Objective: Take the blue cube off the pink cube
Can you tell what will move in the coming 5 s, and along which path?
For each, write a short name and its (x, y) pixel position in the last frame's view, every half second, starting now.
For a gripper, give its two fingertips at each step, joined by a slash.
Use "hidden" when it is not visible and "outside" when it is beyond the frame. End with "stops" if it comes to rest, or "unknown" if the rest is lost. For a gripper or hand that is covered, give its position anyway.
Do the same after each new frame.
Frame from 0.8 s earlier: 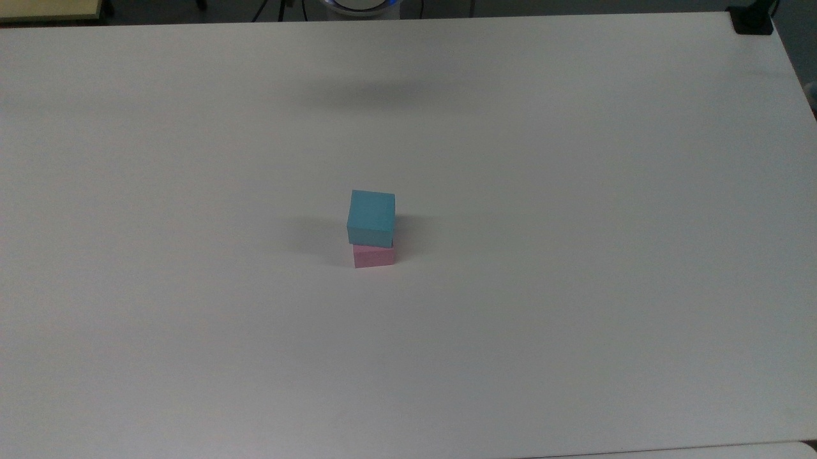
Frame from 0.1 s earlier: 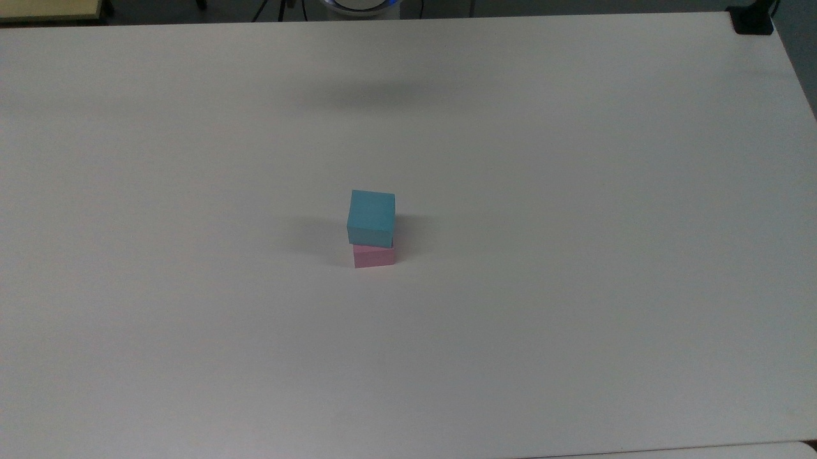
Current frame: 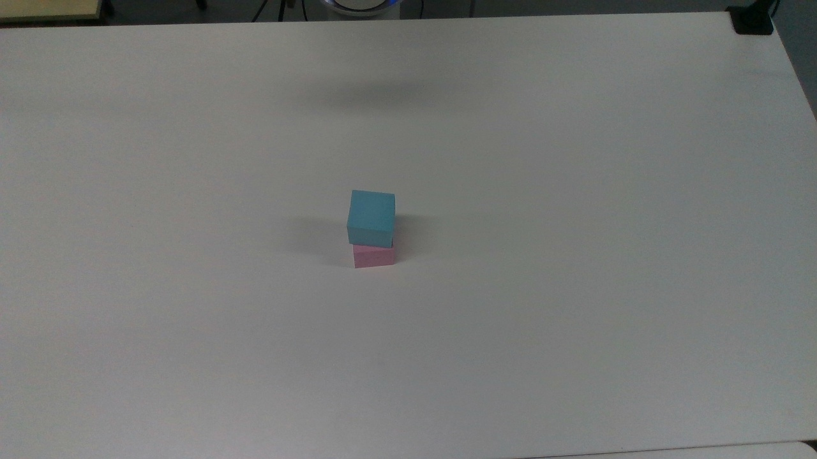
blue cube: (371, 218) (371, 218) (371, 218) (371, 218) (371, 218) (374, 219) (357, 197) (323, 154) (303, 138) (296, 143) (295, 147)
black two-finger gripper: outside (214, 5)/(295, 9) (257, 85)/(332, 84) (310, 159)/(378, 160) (342, 195)/(403, 202) (350, 206)/(401, 214) (336, 187)/(381, 191) (300, 147)/(344, 146) (280, 135)/(322, 130) (271, 140)/(317, 134) (261, 134)/(320, 126)

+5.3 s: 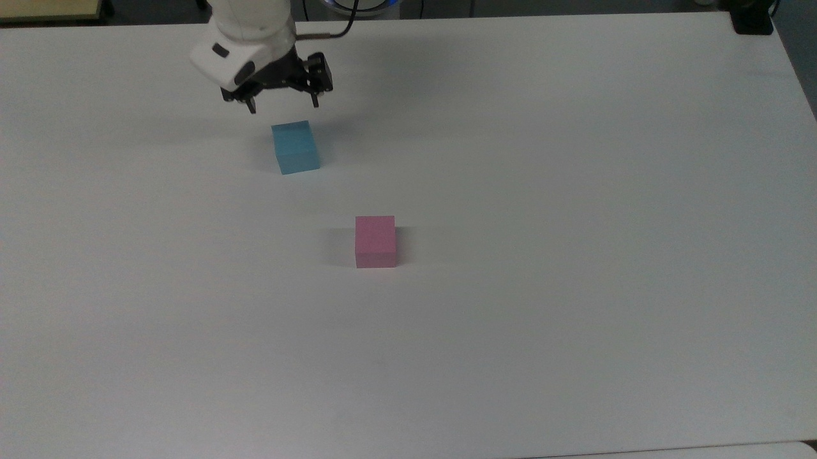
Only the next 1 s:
black two-finger gripper: (253, 113)/(317, 107) (226, 35)/(300, 38) (231, 8)/(310, 12)

